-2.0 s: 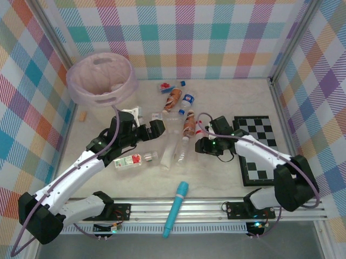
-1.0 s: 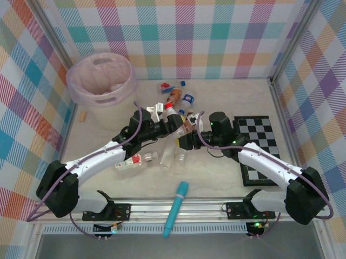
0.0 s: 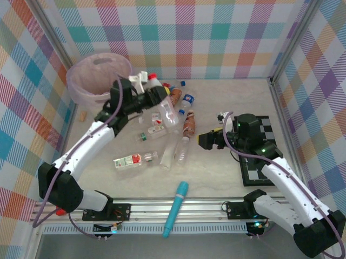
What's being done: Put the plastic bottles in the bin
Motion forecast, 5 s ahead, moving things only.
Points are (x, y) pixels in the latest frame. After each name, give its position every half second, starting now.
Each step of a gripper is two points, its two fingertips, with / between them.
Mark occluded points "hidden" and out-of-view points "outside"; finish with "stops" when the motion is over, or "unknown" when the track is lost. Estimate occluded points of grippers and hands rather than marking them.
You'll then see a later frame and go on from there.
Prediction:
clear bottle with red cap: (164, 101) (132, 86) (101, 72) (111, 80) hidden (103, 96) stops
tall frosted bottle: (170, 151) (170, 151) (170, 151) (170, 151) (170, 151) (170, 151) (170, 151) (170, 151) (174, 140) (177, 129) (170, 116)
brown coffee bottle: (189, 124) (189, 124) (189, 124) (189, 124) (189, 124) (189, 124) (189, 124) (189, 124) (192, 124) (195, 124) (198, 124)
robot's left gripper: (164, 94)/(168, 91) (104, 61)/(107, 56) (98, 68)/(104, 64) (112, 88)/(123, 86) (106, 84)/(124, 81) (78, 66)/(102, 63) (117, 105)/(138, 107) (162, 142)/(178, 146) (168, 147)/(181, 150) (173, 144)/(182, 145) (159, 95)/(169, 96)
robot's right gripper: (197, 138)/(209, 133) (197, 143)/(210, 140) (198, 144)/(212, 141) (197, 145)/(211, 143) (197, 145)/(211, 143) (198, 145)/(213, 144) (206, 134)/(222, 138) (206, 134)/(222, 139) (206, 136)/(221, 141) stops

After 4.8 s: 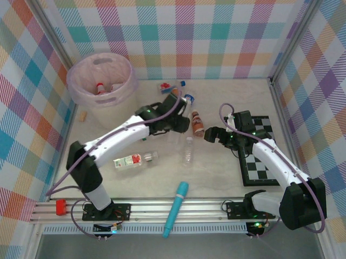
tall frosted bottle: (180, 123) (156, 106) (133, 90) (110, 73) hidden (110, 86) stops
square bottle with red and white label: (135, 160) (135, 160) (135, 160) (135, 160) (135, 160) (135, 160) (135, 160) (135, 160) (136, 159) (138, 156) (149, 155)
brown coffee bottle: (197, 124) (199, 124) (201, 124) (203, 124) stops
robot's left gripper: (175, 121)/(184, 123) (113, 67)/(124, 66) (93, 49)/(104, 46) (104, 71)/(113, 69) (111, 85)/(120, 83) (106, 84)/(123, 82) (84, 68)/(105, 65) (104, 110)/(124, 111) (119, 153)/(139, 155) (123, 156)/(143, 158) (137, 154)/(157, 156)

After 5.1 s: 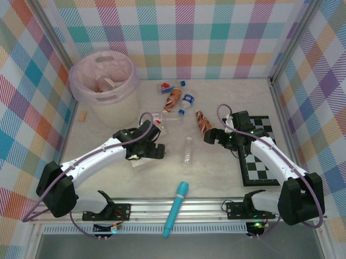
square bottle with red and white label: (151, 155) (150, 155) (148, 159) (150, 148) (147, 102) (114, 68) (110, 54) (112, 70) hidden hidden hidden
robot's left gripper: (139, 150)/(159, 152) (140, 148)/(158, 155) (141, 155)/(154, 161) (146, 148)/(156, 152) (144, 104)/(154, 107) (110, 71)/(120, 69) (107, 58)/(116, 56) (110, 82)/(118, 80) (108, 89)/(124, 85) (97, 75)/(116, 71) (107, 77)/(130, 82)

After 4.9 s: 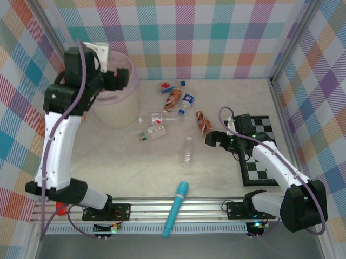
small clear bottle with white cap: (188, 152) (188, 152) (188, 152) (187, 151) (181, 143) (164, 108) (126, 72) (111, 66) (118, 74) (122, 77) (122, 77)
robot's left gripper: (98, 69)/(122, 72) (152, 126)/(169, 130) (176, 147)/(192, 149) (181, 149)/(193, 151) (182, 147)/(190, 149) (176, 113)/(184, 115) (114, 63)/(123, 62) (108, 65)/(117, 63) (111, 75)/(126, 71) (99, 67)/(119, 64) (96, 73)/(115, 71)

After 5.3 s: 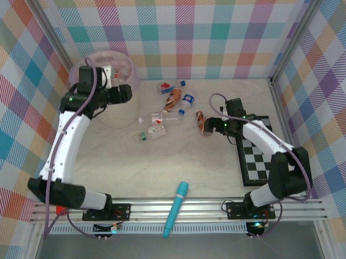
brown coffee bottle: (204, 123) (204, 123) (204, 121) (195, 123) (189, 123) (183, 110) (144, 80) (98, 62) (99, 71) (100, 80) (100, 84)
robot's left gripper: (111, 93)/(128, 91) (137, 129)/(151, 127) (151, 128)/(163, 123) (170, 122)/(180, 114) (186, 118)/(192, 112) (187, 111)/(191, 107) (135, 63)/(140, 60) (83, 50)/(89, 44) (92, 61)/(98, 57) (94, 64)/(101, 60) (95, 78)/(110, 72)
robot's right gripper: (207, 128)/(224, 131) (200, 128)/(215, 129) (203, 127)/(213, 128) (195, 134)/(203, 133) (191, 135)/(198, 134) (188, 135)/(199, 133) (195, 132)/(209, 128) (197, 139)/(212, 136) (199, 143)/(214, 140) (200, 145)/(215, 142) (200, 147)/(215, 144)

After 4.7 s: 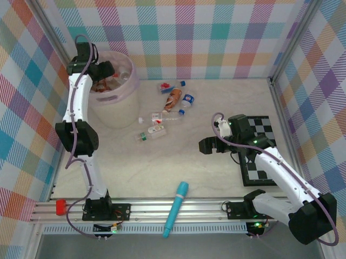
clear bottle with green neck: (151, 133) (151, 133) (151, 133) (151, 133) (151, 133) (153, 134) (153, 135) (155, 117) (147, 103) (131, 95) (115, 87)
robot's left gripper: (96, 76)/(109, 71) (92, 75)/(108, 69) (84, 57)/(108, 55) (131, 93)/(149, 101) (147, 124)/(162, 134) (149, 126)/(164, 135) (152, 130)/(162, 136) (154, 118)/(163, 122) (134, 75)/(146, 78) (91, 59)/(101, 54) (93, 68)/(103, 63)
robot's right gripper: (200, 146)/(215, 143) (200, 147)/(215, 144) (199, 145)/(215, 143) (201, 139)/(218, 140) stops

